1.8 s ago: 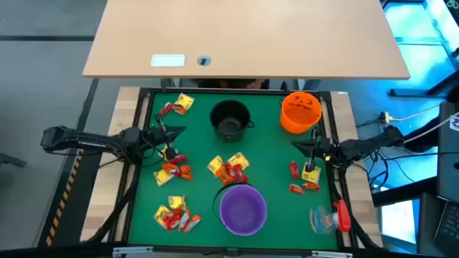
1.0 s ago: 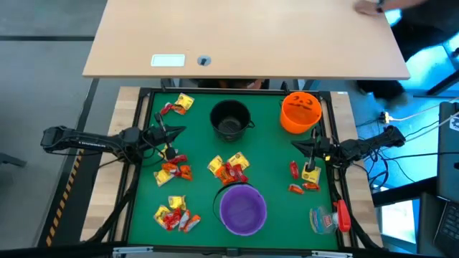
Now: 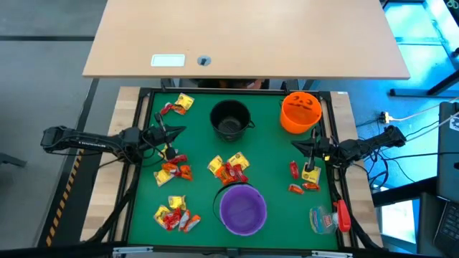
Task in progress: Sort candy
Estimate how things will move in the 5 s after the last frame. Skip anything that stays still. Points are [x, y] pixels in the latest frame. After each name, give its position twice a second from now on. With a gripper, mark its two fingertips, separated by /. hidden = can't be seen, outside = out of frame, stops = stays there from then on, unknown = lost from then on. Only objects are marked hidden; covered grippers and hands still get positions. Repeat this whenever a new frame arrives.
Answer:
robot's right gripper: [291, 143]/[291, 143] [291, 143]/[291, 143] [291, 143]/[291, 143] [291, 143]/[291, 143] [292, 142]/[292, 141] [298, 137]/[298, 136] [288, 147]/[288, 147] [289, 162]/[291, 155] [294, 168]/[297, 160] [297, 165]/[301, 158] [297, 167]/[302, 160]

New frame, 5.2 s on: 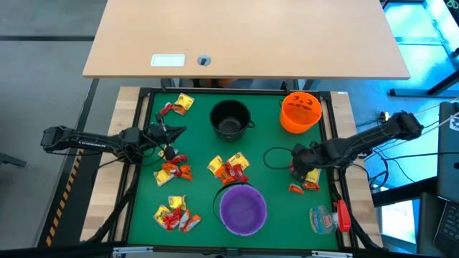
red wrapped candy: [294, 170] hidden hidden [291, 168] [278, 154] [253, 124] [229, 110] [226, 111] [227, 119] [228, 127] [228, 130]
robot's right gripper: [295, 167]/[300, 160] [291, 167]/[296, 161] [292, 167]/[297, 162] [292, 166]/[293, 165] [278, 153]/[278, 153] [251, 113]/[251, 112] [227, 104]/[227, 104] [226, 104]/[227, 102] [241, 109]/[245, 101] [280, 140]/[285, 133] [285, 165]/[290, 159]

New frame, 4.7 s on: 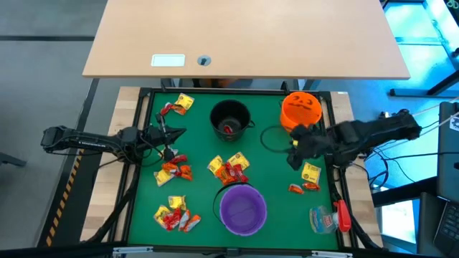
robot's right gripper: [285, 152]/[290, 146] [285, 171]/[290, 164] [300, 179]/[304, 172] [302, 179]/[306, 171] [308, 185]/[312, 178] [309, 188]/[314, 181] [309, 188]/[314, 181] [310, 186]/[315, 180] stops

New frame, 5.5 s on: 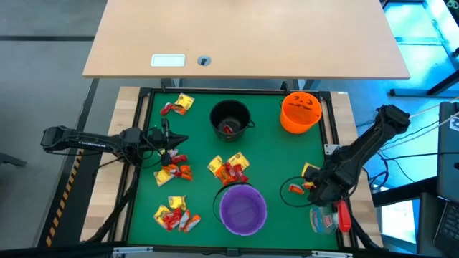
red-orange wrapped candy: [311, 186] [310, 187] [310, 187] [307, 183] [299, 172] [279, 156] [258, 127] [245, 118] [234, 118] [225, 130] [225, 130]
robot's right gripper: [313, 190]/[318, 182] [314, 190]/[319, 182] [315, 189]/[316, 187] [313, 186]/[313, 185] [302, 172]/[303, 171] [283, 162]/[283, 161] [257, 128]/[258, 127] [240, 111]/[241, 110] [238, 116]/[241, 111] [242, 117]/[246, 110] [261, 138]/[264, 131]

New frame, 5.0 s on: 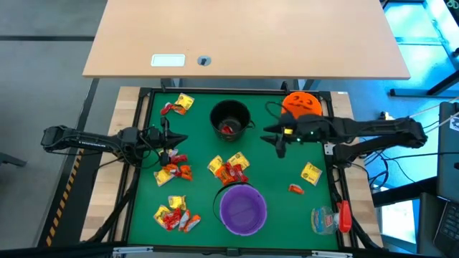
robot's right gripper: [261, 138]/[264, 131] [267, 156]/[270, 149] [274, 164]/[278, 158] [281, 166]/[285, 159] [279, 164]/[283, 156] [281, 162]/[286, 155] [282, 163]/[286, 156] [291, 152]/[295, 146] [290, 159]/[294, 153] [289, 163]/[293, 157] [293, 174]/[296, 168]

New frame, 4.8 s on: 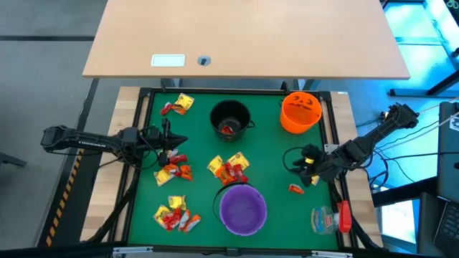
robot's left gripper: [188, 139]/[188, 139] [188, 139]/[188, 139] [188, 138]/[188, 138] [188, 138]/[188, 138] [188, 138]/[188, 138] [188, 138]/[188, 138] [188, 141]/[188, 141] [190, 141]/[190, 145] [191, 152]/[190, 158] [185, 166]/[185, 172] [184, 165]/[184, 173]
robot's right gripper: [290, 171]/[293, 165] [294, 173]/[297, 168] [292, 174]/[296, 168] [290, 174]/[293, 168] [297, 172]/[301, 166] [290, 180]/[293, 173] [287, 183]/[292, 171] [286, 181]/[291, 170] [284, 177]/[290, 166] stops

